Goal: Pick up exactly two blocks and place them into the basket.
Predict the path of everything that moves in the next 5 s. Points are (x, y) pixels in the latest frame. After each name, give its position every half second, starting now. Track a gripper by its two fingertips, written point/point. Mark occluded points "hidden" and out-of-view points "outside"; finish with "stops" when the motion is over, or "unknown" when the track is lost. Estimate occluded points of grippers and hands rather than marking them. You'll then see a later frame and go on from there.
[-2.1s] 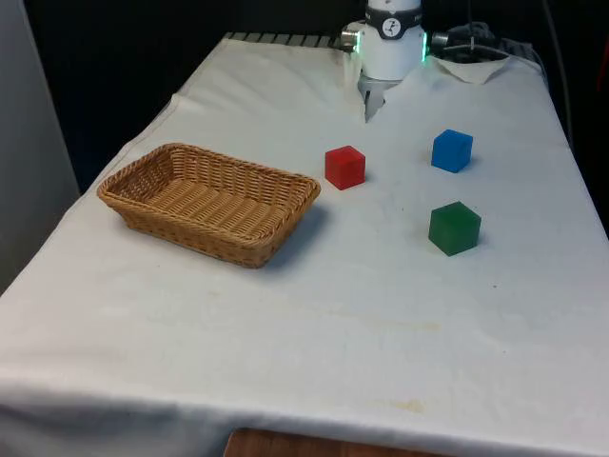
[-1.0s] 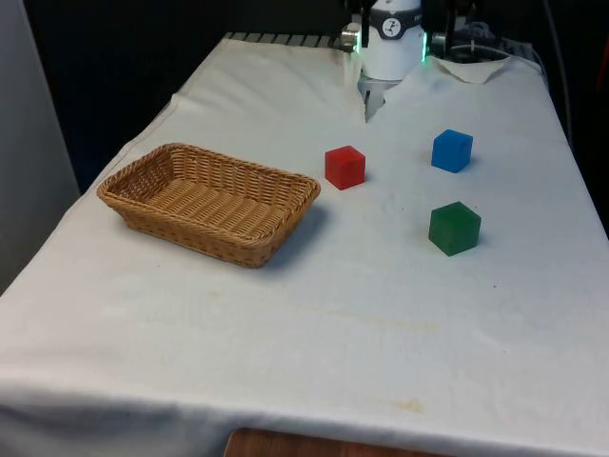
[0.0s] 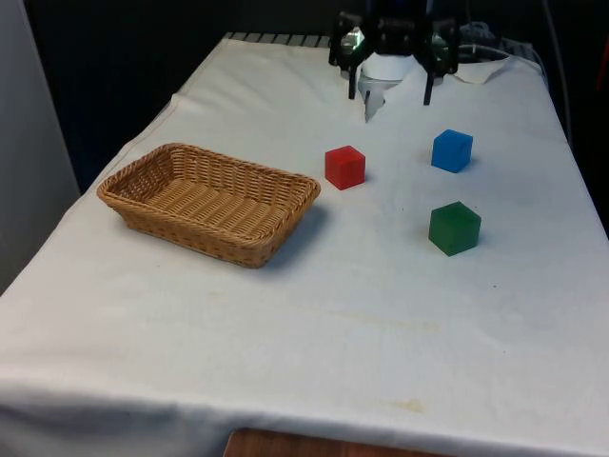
black two-finger gripper: (351, 98)/(426, 104) (354, 122)/(425, 128) (351, 128)/(421, 134) (348, 135)/(417, 141) (345, 141)/(413, 148) (338, 148)/(401, 156) (330, 149)/(391, 160) (329, 150)/(388, 162) (329, 150)/(386, 165) (327, 150)/(381, 167) (322, 149)/(374, 167)

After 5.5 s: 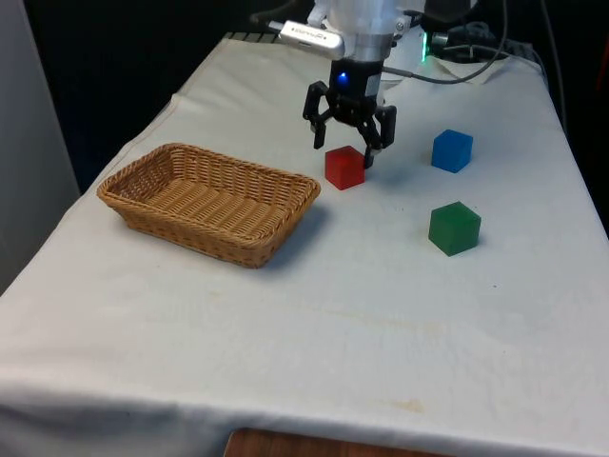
red block: (344, 168) (344, 168) (344, 168) (344, 167) (342, 163) (340, 159) (334, 151) (321, 134) (298, 119) (263, 130) (235, 144)
black two-finger gripper: (318, 148)/(366, 168) (320, 149)/(364, 170) (322, 150)/(362, 173) (324, 150)/(360, 175) (326, 149)/(357, 172) (327, 147)/(354, 168) (323, 140)/(347, 159) (309, 120)/(336, 141) (283, 105)/(312, 127) (249, 116)/(276, 139) (221, 130)/(247, 153)

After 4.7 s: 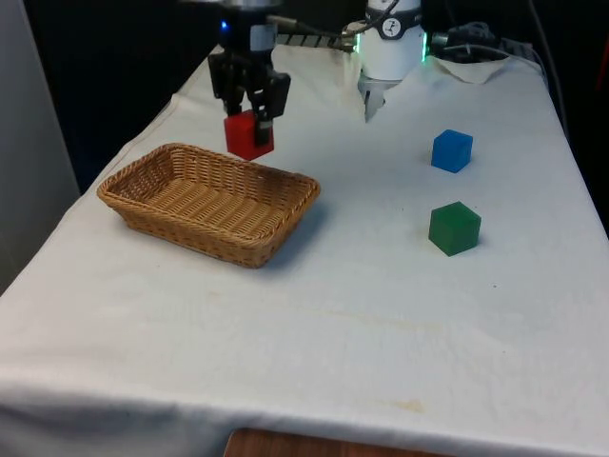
red block: (249, 134) (225, 151) (201, 167) (181, 182) (178, 186) stops
black two-finger gripper: (235, 120)/(262, 144) (212, 137)/(237, 160) (189, 153)/(212, 176) (169, 165)/(193, 188) (162, 159)/(198, 182) (157, 140)/(198, 163) (151, 115)/(199, 140) (150, 110)/(201, 137) (152, 108)/(205, 136) (159, 98)/(217, 129) (170, 97)/(233, 128)

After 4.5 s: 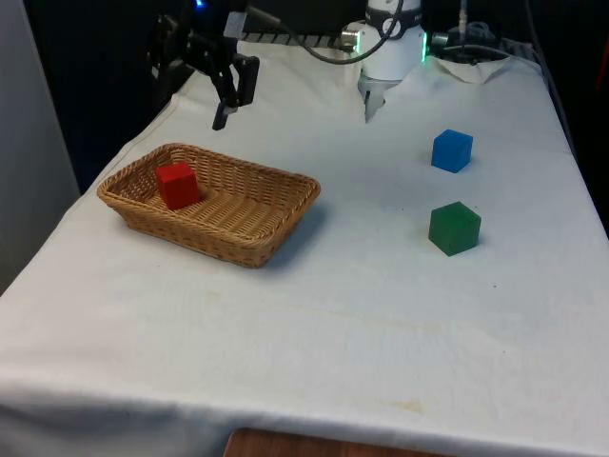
black two-finger gripper: (159, 98)/(217, 129) (170, 97)/(233, 128) (180, 102)/(246, 131) (198, 109)/(267, 137) (216, 116)/(287, 142) (240, 120)/(313, 145) (271, 122)/(346, 145) (299, 126)/(375, 146) (317, 146)/(393, 156) (338, 170)/(412, 168) (359, 191)/(432, 183)

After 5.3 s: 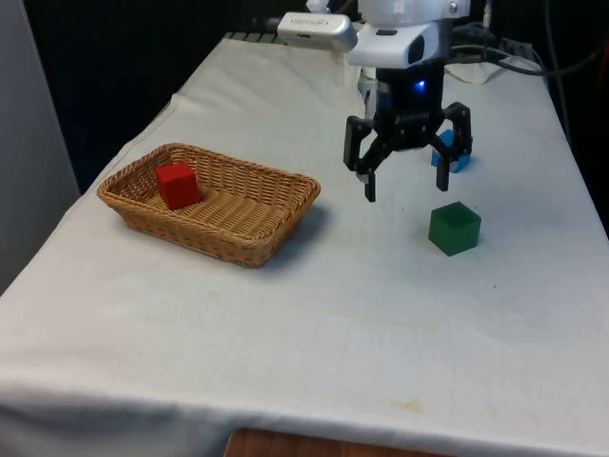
black two-finger gripper: (371, 201)/(442, 189) (402, 204)/(471, 189) (428, 205)/(496, 186) (431, 203)/(498, 185) (428, 209)/(493, 192) (431, 220)/(494, 203) (446, 226)/(507, 208) (460, 228)/(520, 209) (446, 238)/(505, 220) (441, 247)/(498, 228) (439, 243)/(495, 224)

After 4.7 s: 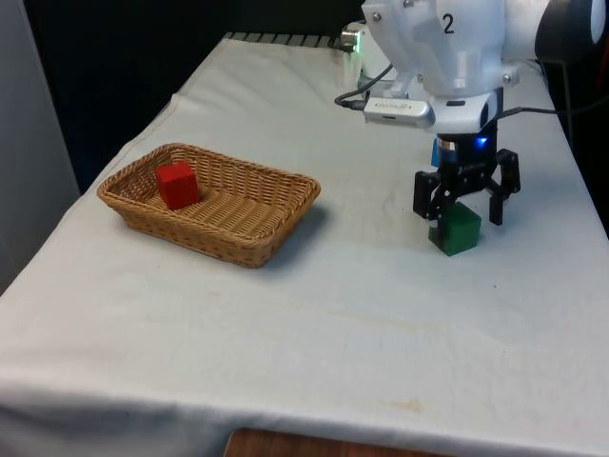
green block: (455, 228) (455, 228) (462, 226) (464, 203) (465, 180) (460, 158) (432, 157) (410, 157) (407, 158) (404, 160) (383, 164)
black two-finger gripper: (440, 242)/(496, 224) (438, 244)/(494, 225) (445, 247)/(482, 234) (445, 223)/(484, 212) (445, 200)/(487, 189) (437, 178)/(481, 168) (410, 176)/(454, 168) (388, 175)/(432, 168) (385, 177)/(430, 171) (383, 179)/(428, 173) (362, 183)/(407, 178)

